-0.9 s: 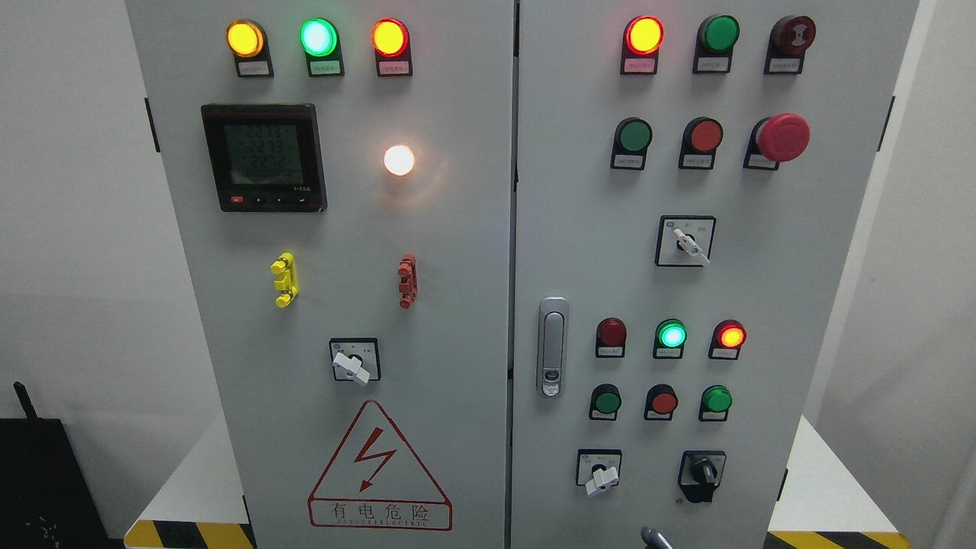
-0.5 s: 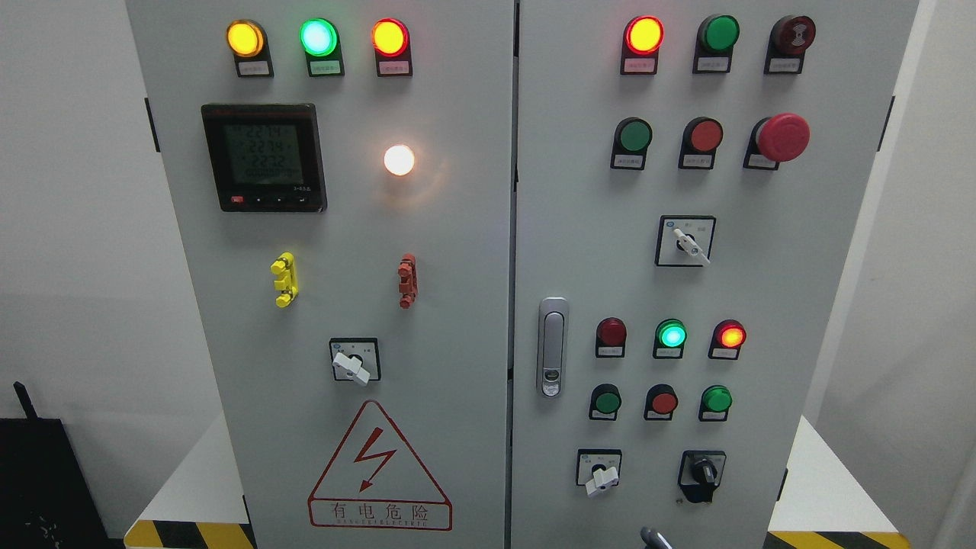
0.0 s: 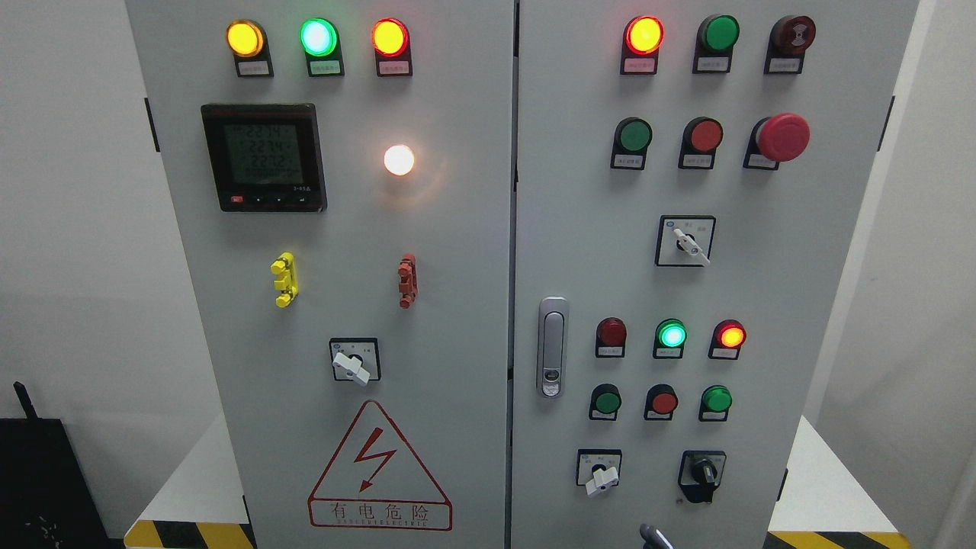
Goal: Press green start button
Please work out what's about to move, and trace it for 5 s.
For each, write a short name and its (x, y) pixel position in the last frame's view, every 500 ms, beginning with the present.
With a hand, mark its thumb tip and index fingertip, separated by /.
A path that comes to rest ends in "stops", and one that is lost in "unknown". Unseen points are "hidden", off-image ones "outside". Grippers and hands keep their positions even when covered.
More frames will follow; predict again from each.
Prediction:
grey robot hand: (628, 547)/(645, 529) (627, 547)/(647, 506) (625, 547)/(649, 488) (620, 547)/(651, 475) (616, 546)/(654, 460) (613, 537)/(653, 446) (611, 520)/(644, 432) (602, 504)/(632, 418) (592, 492)/(618, 409) (586, 488)/(612, 406) (584, 485)/(608, 403)

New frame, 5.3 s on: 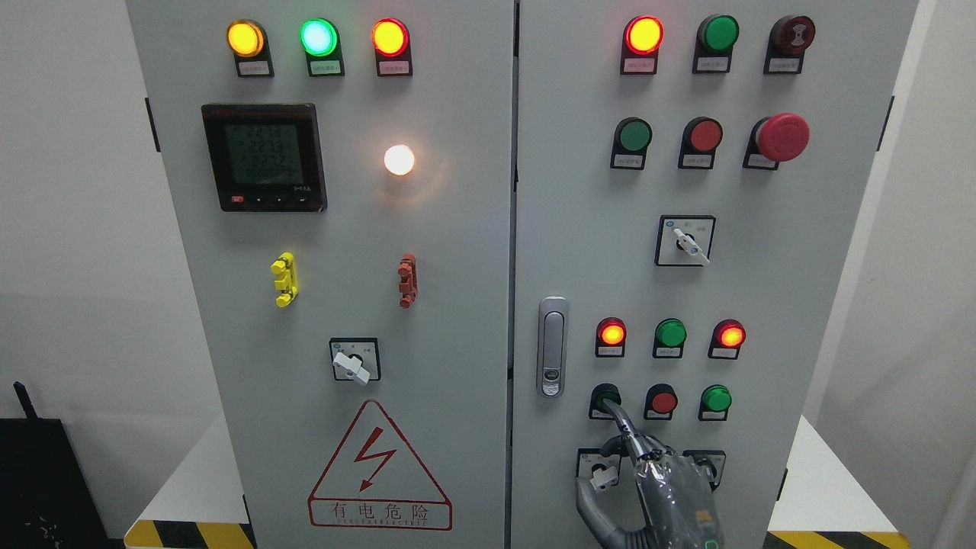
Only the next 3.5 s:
grey robot hand: (583, 483)/(605, 401) (586, 482)/(607, 401) (591, 487)/(615, 409) (603, 494)/(626, 419) (615, 502)/(639, 431) (625, 513)/(649, 443) (628, 529)/(656, 456) (627, 543)/(640, 465)

